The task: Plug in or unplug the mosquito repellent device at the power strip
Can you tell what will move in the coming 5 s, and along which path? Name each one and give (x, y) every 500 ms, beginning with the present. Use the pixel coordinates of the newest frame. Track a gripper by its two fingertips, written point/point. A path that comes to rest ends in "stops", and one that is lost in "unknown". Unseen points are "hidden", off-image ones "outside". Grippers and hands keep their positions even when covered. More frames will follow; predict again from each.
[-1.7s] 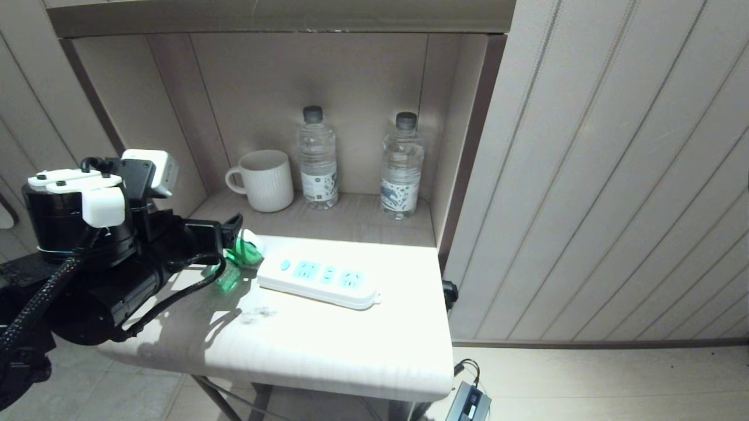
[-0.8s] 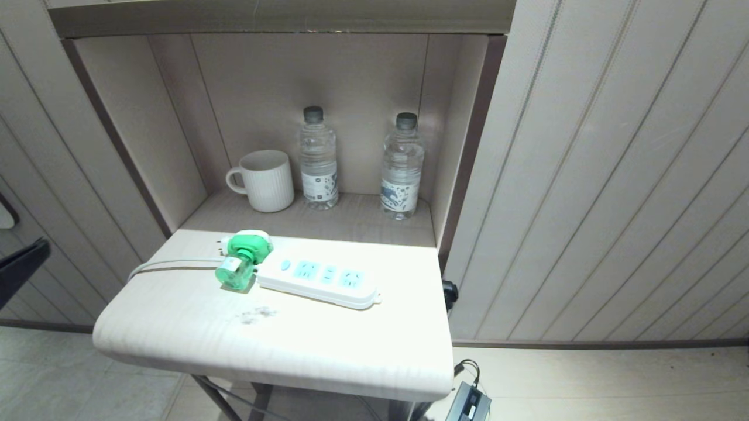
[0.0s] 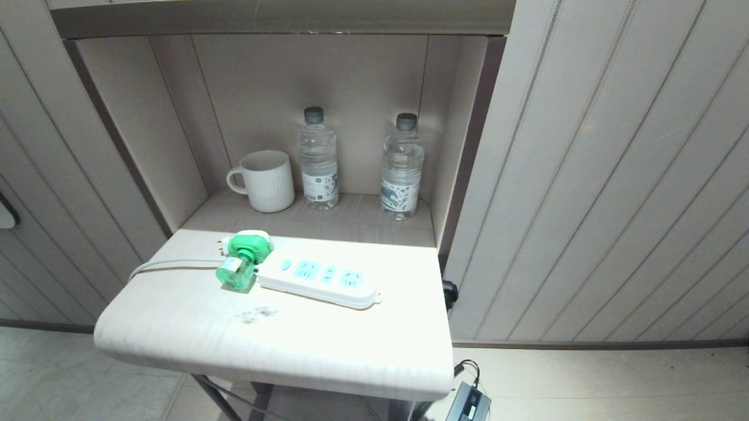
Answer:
robot's left gripper: outside outside outside outside outside outside (147, 329)/(159, 337) (164, 293)/(210, 307) (193, 264)/(247, 280) (201, 261)/(257, 276) (205, 260)/(258, 274)

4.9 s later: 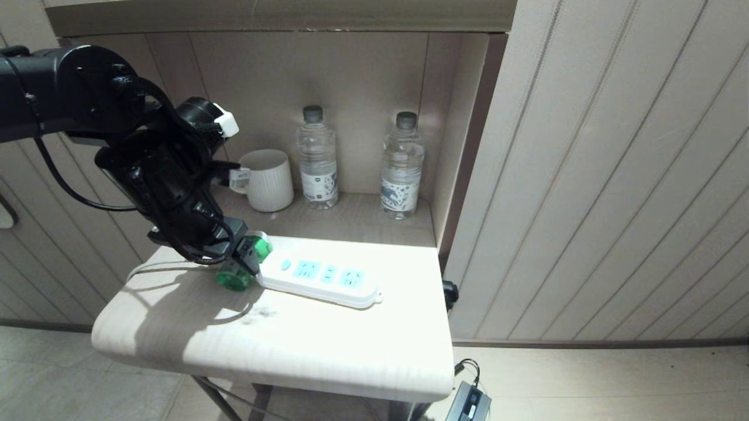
green and white mosquito repellent device: (243, 258) (240, 257) (239, 251) (252, 224) (244, 203) (231, 163) (171, 164) (179, 178) (188, 192) (194, 204) (196, 214)
robot's left gripper: (203, 259)/(260, 274) (217, 265)/(244, 273) (218, 262)/(245, 269) (228, 233)/(254, 237) (233, 228)/(259, 229) (214, 182)/(240, 179) (166, 188)/(196, 184) (159, 205)/(189, 202) (178, 214)/(206, 210) (186, 221)/(213, 218) (192, 232)/(219, 228)

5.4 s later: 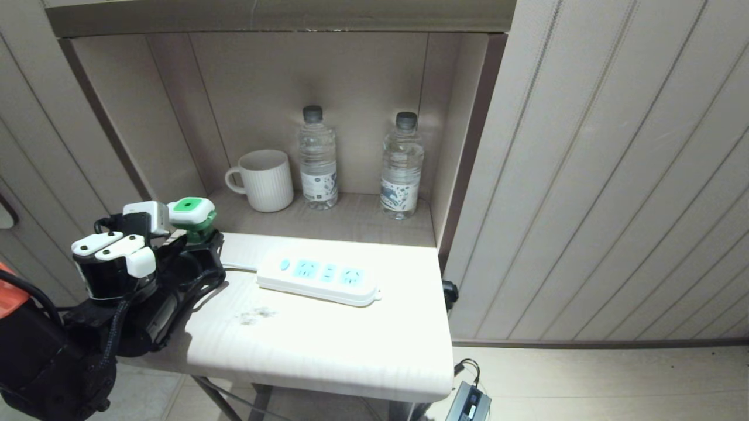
robot's left gripper: (193, 242)/(219, 238) (192, 242)/(218, 239) (179, 239)/(224, 233) (168, 246)/(224, 239) (151, 254)/(219, 252) outside/(36, 255) outside outside outside outside outside

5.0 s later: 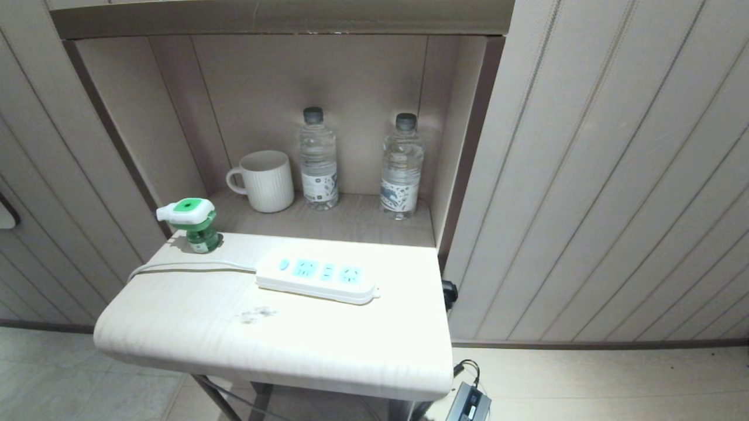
green and white mosquito repellent device: (193, 222) (193, 222) (193, 222) (193, 222) (193, 222) (195, 222) (200, 220) (205, 218) (212, 216) (222, 214) (240, 217)
robot's left gripper: outside (90, 258)/(91, 257) (146, 232)/(148, 231) (151, 222)/(152, 222) (160, 217)/(161, 216) (165, 215)/(166, 214) (173, 215)/(175, 214) (180, 210)/(181, 209) (193, 205)/(194, 204) (207, 204)/(208, 203) (203, 212)/(204, 212)

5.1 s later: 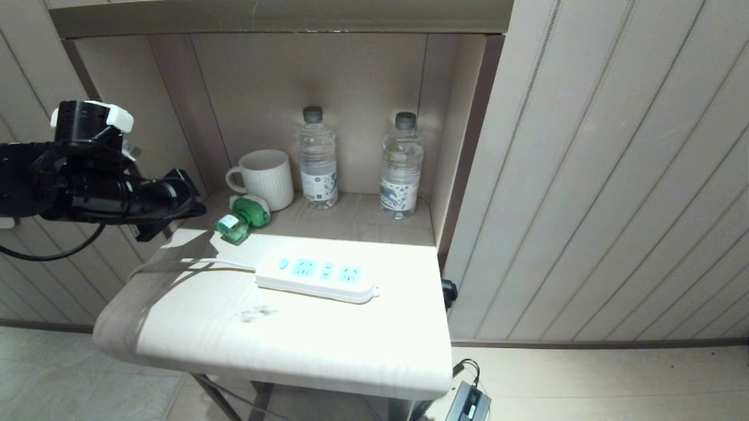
robot's left gripper: (203, 212)/(204, 212) (221, 207)/(222, 206) (206, 229)/(229, 218) (185, 226)/(230, 220) (190, 213)/(238, 223) (206, 209)/(253, 222) (198, 211)/(244, 229) (206, 214)/(250, 234) (215, 213)/(258, 233) (220, 208)/(263, 228) (233, 217)/(252, 226)

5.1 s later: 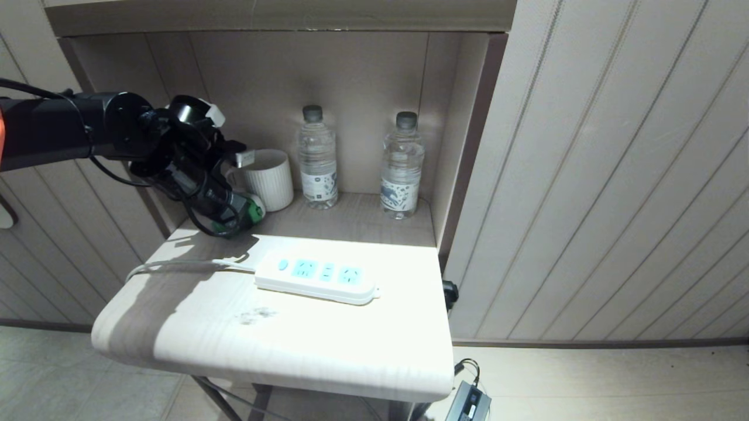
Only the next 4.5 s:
green and white mosquito repellent device: (239, 216) (247, 213) (252, 205) (230, 195) (211, 209) (204, 223) (201, 218) (213, 214) (213, 217) (210, 221)
robot's left gripper: (234, 217)/(252, 226) (238, 237)/(256, 245) (251, 210)/(269, 210) (241, 201)/(256, 198) (211, 210)/(230, 211) (193, 226)/(216, 229) (202, 217)/(224, 217) (212, 213)/(234, 213) (218, 220)/(240, 220) (217, 229)/(238, 228)

